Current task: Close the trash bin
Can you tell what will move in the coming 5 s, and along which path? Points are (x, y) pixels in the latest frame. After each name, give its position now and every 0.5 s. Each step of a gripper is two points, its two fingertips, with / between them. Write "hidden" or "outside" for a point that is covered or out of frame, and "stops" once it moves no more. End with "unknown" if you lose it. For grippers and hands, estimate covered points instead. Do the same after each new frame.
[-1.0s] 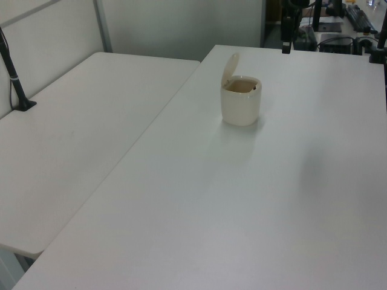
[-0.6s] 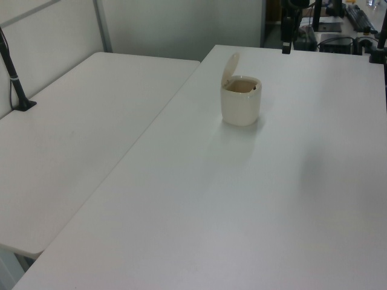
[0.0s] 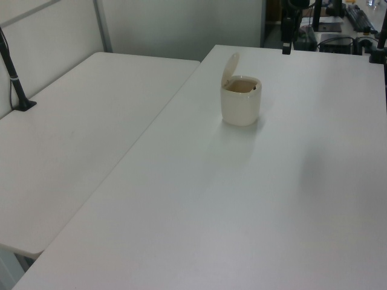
cream trash bin lid: (230, 69) (230, 69) (230, 69) (230, 69) (230, 69) (230, 69) (231, 70) (234, 70) (239, 78) (241, 84) (241, 85)
gripper: (293, 41)/(286, 54) (292, 43)/(286, 54) (289, 52)/(289, 53) (285, 51)/(284, 52) (252, 40)/(252, 40) (229, 37)/(229, 37) (224, 46)/(224, 46) (234, 57)/(234, 58) (246, 71)/(246, 72) (250, 84)/(249, 84) (249, 84)/(249, 84)

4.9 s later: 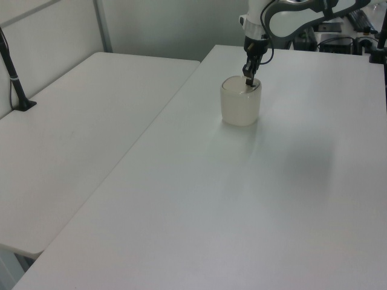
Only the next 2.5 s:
gripper: (249, 84)/(249, 84) (249, 85)/(249, 85) (255, 74)/(255, 74) (269, 64)/(269, 64) (280, 52)/(280, 54) (284, 47)/(280, 55)

